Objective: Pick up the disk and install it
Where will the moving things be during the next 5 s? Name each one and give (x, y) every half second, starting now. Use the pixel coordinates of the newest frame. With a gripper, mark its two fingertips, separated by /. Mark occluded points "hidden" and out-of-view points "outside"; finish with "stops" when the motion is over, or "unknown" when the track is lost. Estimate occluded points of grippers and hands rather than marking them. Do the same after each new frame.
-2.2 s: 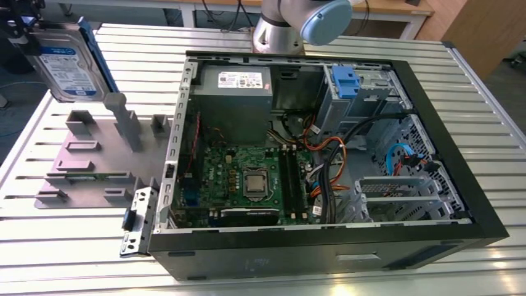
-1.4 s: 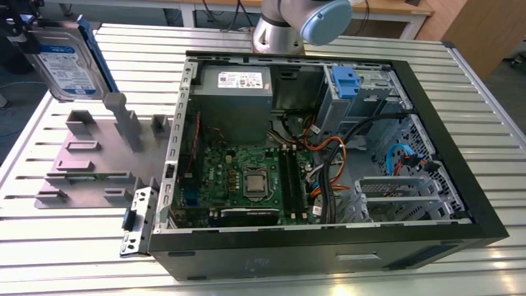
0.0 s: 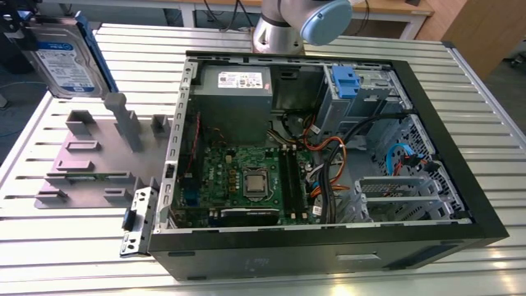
hard disk in blue caddy: (67, 58) (67, 57) (66, 55) (65, 54) (64, 53) (64, 52) (63, 51) (62, 50) stops
gripper: (51, 56)/(44, 66) (50, 55)/(43, 65) (50, 54)/(42, 64) (49, 53)/(41, 63) (48, 52)/(41, 62) (48, 51)/(40, 61) (47, 50)/(39, 60) (46, 49)/(39, 59) (46, 48)/(38, 58) stops

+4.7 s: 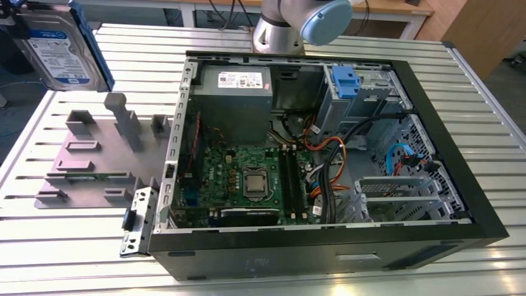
hard disk in blue caddy: (61, 48) (60, 46) (59, 45) (58, 43) (57, 42) (56, 40) (56, 39) (55, 38) stops
gripper: (44, 46)/(37, 56) (43, 44)/(36, 55) (42, 42)/(34, 53) (41, 41)/(33, 51) (40, 39)/(32, 50) (39, 38)/(31, 48) (38, 36)/(30, 46) (37, 34)/(28, 44) (36, 32)/(27, 43) stops

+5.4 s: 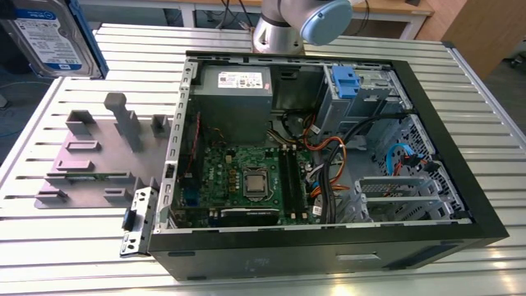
hard disk in blue caddy: (53, 34) (52, 32) (51, 30) (50, 28) (49, 27) (48, 25) (47, 24) (47, 22) (46, 21) stops
gripper: (33, 27)/(24, 38) (31, 24)/(22, 34) (29, 22)/(20, 32) (28, 19)/(18, 30) (26, 17)/(17, 27) (25, 15)/(15, 25) (23, 13)/(14, 23) (22, 10)/(12, 21) (20, 8)/(10, 18) (19, 5)/(9, 15) (17, 3)/(7, 13)

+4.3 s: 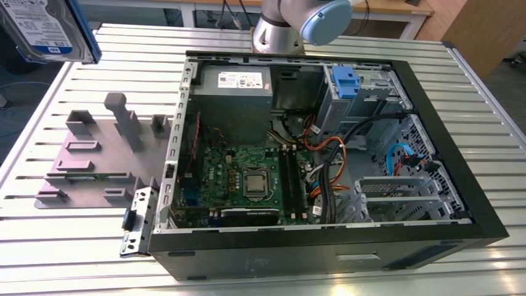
hard disk in blue caddy: (45, 20) (45, 19) (44, 18) (44, 17) (45, 16) (48, 16) (51, 16) (54, 16) (58, 16) (62, 16) (66, 16)
gripper: (19, 6)/(9, 16) (18, 4)/(8, 14) (16, 1)/(6, 11) (16, 1)/(6, 11) (17, 1)/(7, 11) (19, 1)/(9, 11) (23, 1)/(13, 11) (27, 1)/(17, 11) (31, 1)/(21, 11) (35, 1)/(26, 11) (40, 1)/(31, 11)

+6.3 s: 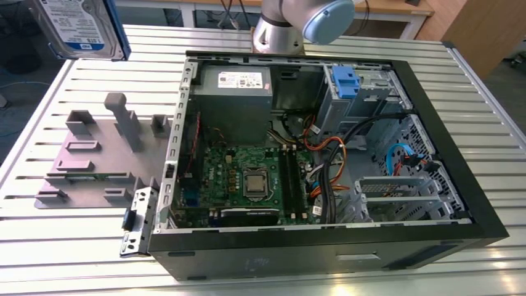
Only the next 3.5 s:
hard disk in blue caddy: (78, 16) (83, 16) (87, 16) (92, 16) (96, 16) (101, 16) (105, 16) (110, 16)
gripper: (53, 1)/(44, 11) (58, 0)/(50, 10) (63, 0)/(55, 10) (68, 0)/(60, 10) (72, 0)/(64, 10) (77, 1)/(69, 11) (81, 1)/(74, 11) (86, 1)/(79, 11)

